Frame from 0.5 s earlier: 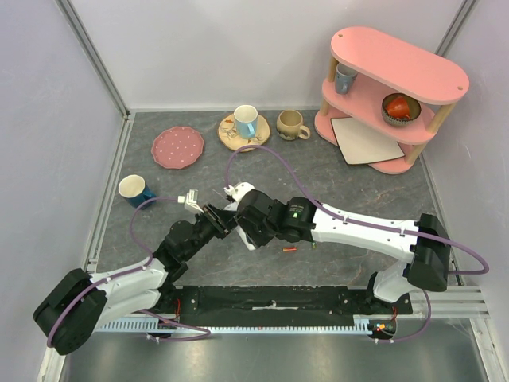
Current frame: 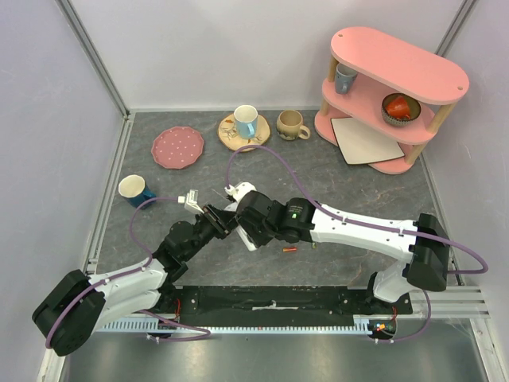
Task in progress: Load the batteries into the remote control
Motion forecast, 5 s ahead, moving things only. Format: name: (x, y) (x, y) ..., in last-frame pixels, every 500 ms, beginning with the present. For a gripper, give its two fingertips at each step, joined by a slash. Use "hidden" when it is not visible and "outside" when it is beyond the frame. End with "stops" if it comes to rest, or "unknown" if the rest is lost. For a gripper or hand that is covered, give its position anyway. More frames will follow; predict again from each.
robot's right gripper: (252, 237)/(256, 233) (251, 237)/(256, 233) (251, 236)/(256, 232) (252, 236)/(257, 232) (252, 236)/(257, 231) (250, 235)/(259, 228) (243, 234)/(258, 222) (265, 217)/(283, 209) (257, 232)/(267, 225) (252, 239)/(259, 233) (251, 242)/(256, 238)

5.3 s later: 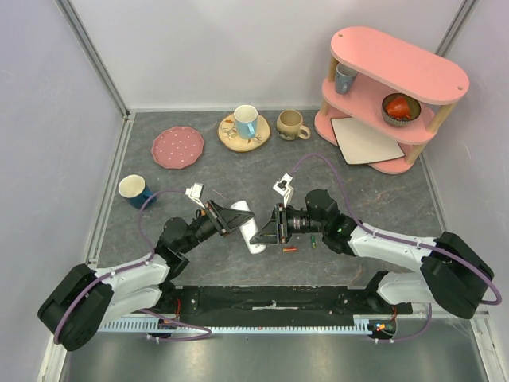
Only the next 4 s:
white remote control: (249, 227) (268, 206) (288, 184) (299, 182) (301, 189) stops
robot's left gripper: (253, 214)/(253, 213) (251, 212)/(251, 211) (232, 197)/(234, 194) (220, 212)/(223, 208) (216, 220)/(221, 216) (217, 222)/(221, 218) (217, 224)/(222, 220) (216, 226)/(223, 221) (210, 228)/(225, 219)
robot's right gripper: (251, 241)/(253, 240) (254, 243)/(255, 241) (268, 217)/(272, 215) (326, 194)/(331, 191) (319, 195)/(323, 192) (313, 198)/(317, 195) (308, 201)/(315, 196) (288, 203)/(301, 197) (307, 211)/(326, 207)

